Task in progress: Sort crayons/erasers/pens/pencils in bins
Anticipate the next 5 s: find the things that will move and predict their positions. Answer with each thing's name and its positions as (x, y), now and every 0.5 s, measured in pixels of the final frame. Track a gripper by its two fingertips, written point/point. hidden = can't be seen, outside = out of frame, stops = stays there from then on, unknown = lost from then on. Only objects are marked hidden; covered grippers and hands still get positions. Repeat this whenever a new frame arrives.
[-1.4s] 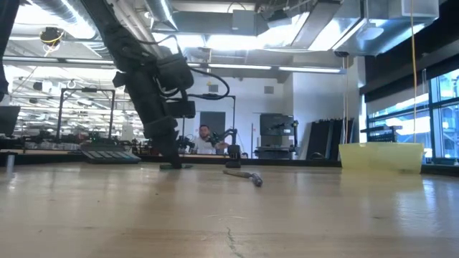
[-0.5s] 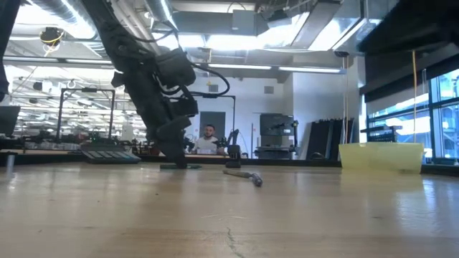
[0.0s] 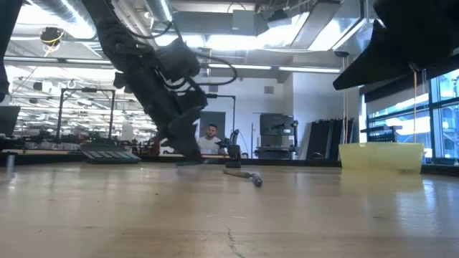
green crayon: (196, 162) (209, 121) (221, 81) (234, 40) hidden hidden hidden hidden hidden hidden hidden
robot's left gripper: (201, 163)/(201, 163) (229, 142)/(229, 142) (241, 68)/(241, 67) (239, 41)/(239, 39) (255, 31)/(254, 30) outside outside outside outside outside outside
robot's right gripper: (335, 87)/(341, 86) (318, 116)/(314, 113) (305, 155)/(304, 152) (266, 60)/(266, 62) (290, 6)/(291, 8) outside (368, 3)/(364, 15) (383, 11)/(378, 26) outside/(450, 6) outside outside

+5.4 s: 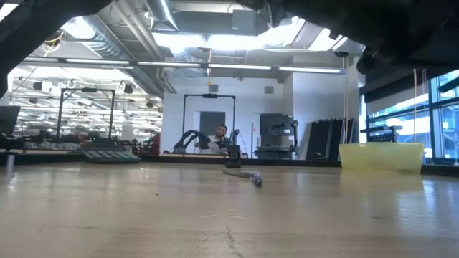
green crayon: hidden hidden (384, 60) (381, 62) (377, 64) (373, 66) (382, 71) hidden hidden hidden hidden
robot's left gripper: outside (446, 54)/(447, 54) (386, 63)/(387, 63) (388, 60)/(389, 60) (394, 55)/(395, 54) (386, 62)/(387, 62) (382, 65)/(388, 63) (367, 77)/(376, 74) (323, 102)/(329, 104) (281, 103)/(285, 110) (245, 129)/(245, 137)
robot's right gripper: outside outside outside (442, 42)/(422, 54) (421, 45)/(400, 59) (400, 71)/(391, 77) (409, 77)/(404, 79) outside outside outside outside

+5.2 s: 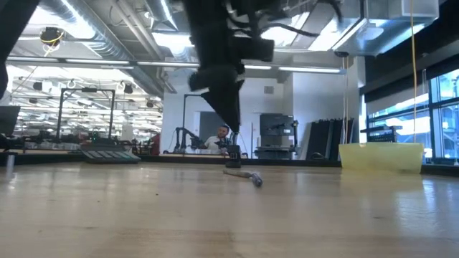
gray crayon: (237, 173) (237, 173) (235, 173) (232, 172) (230, 172) (235, 139) (242, 95) hidden hidden hidden hidden
robot's left gripper: (238, 125)/(237, 131) (243, 158)/(236, 159) (237, 181)/(231, 182) (229, 186)/(229, 186) (229, 180)/(229, 180) (241, 150)/(241, 150) (253, 73)/(254, 73) outside outside outside outside
robot's right gripper: outside outside outside outside/(458, 79) (380, 94)/(363, 101) (317, 105)/(315, 111) (295, 48)/(293, 64) (279, 17)/(274, 37) outside outside outside

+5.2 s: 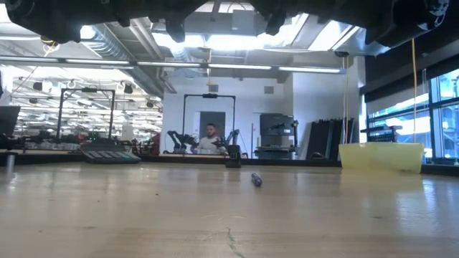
gray crayon: hidden (218, 3) (222, 61) (226, 119) (229, 177) (203, 176) (177, 176) (155, 175) (145, 176) (146, 175) (150, 174)
blue crayon: (257, 180) (257, 180) (260, 180) (262, 180) (265, 180) (266, 180) (267, 180) (267, 180) (266, 180) (262, 180) (249, 179)
robot's left gripper: outside outside outside (228, 17)/(227, 7) (225, 55)/(226, 48) (206, 130)/(210, 125) (191, 156)/(198, 157) (161, 167)/(168, 171) (150, 179)/(154, 182) (157, 148)/(153, 149) (149, 180)/(144, 184)
robot's right gripper: outside outside outside outside/(229, 0) (334, 38)/(331, 43) (316, 48)/(312, 56) (328, 72)/(325, 78) (329, 79)/(326, 84) (329, 79)/(326, 84) (329, 79)/(326, 84) (326, 77)/(323, 81)

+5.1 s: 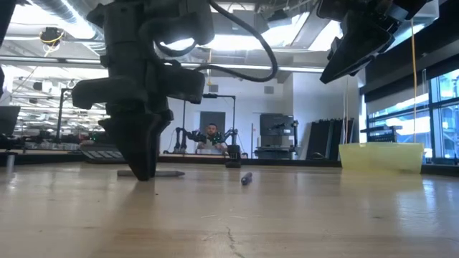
gray crayon: (151, 173) (153, 173) (155, 172) (156, 171) (171, 169) (201, 159) (238, 134) (280, 90) (291, 61) (302, 32) (306, 11)
blue crayon: (247, 178) (233, 178) (220, 178) (206, 177) (195, 177) (181, 176) (168, 175) (156, 174) (145, 174) (133, 173) (124, 173)
robot's left gripper: (150, 180)/(145, 183) (157, 157)/(154, 160) (149, 175)/(146, 177) (143, 185)/(143, 186) (159, 178)/(159, 178) (191, 167)/(191, 168) (237, 142)/(238, 142) (277, 97)/(278, 97) (298, 53)/(298, 52) (300, 43)/(301, 42) (305, 15)/(305, 14)
robot's right gripper: (326, 76)/(323, 81) (324, 75)/(321, 80) (325, 76)/(322, 81) (321, 80)/(319, 85) (302, 90)/(301, 96) (282, 60)/(283, 65) (286, 52)/(287, 57) (309, 87)/(309, 98) (306, 49)/(302, 60) (309, 26)/(303, 38) outside/(295, 11)

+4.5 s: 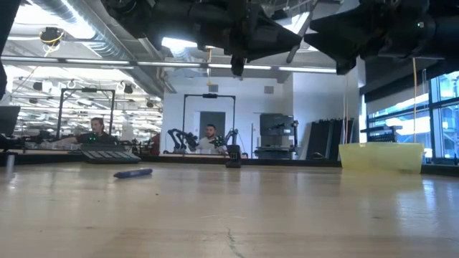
gray crayon: (302, 32) (306, 11) (306, 6) (311, 18) (340, 49) hidden hidden hidden hidden hidden hidden
blue crayon: (133, 173) (124, 173) (116, 173) (110, 173) stops
robot's left gripper: (300, 43)/(301, 42) (305, 15)/(305, 14) (305, 13)/(306, 12) (301, 29)/(306, 19) (275, 97)/(281, 90) (242, 106)/(248, 101) (192, 106)/(197, 101) (181, 113)/(188, 110) (172, 117)/(179, 114) (121, 142)/(130, 141) (115, 163)/(124, 162)
robot's right gripper: (309, 26)/(303, 38) outside/(295, 11) (300, 2)/(298, 5) (299, 7)/(298, 10) (351, 57)/(350, 60) outside outside outside outside (445, 16)/(429, 26) (396, 62)/(383, 66)

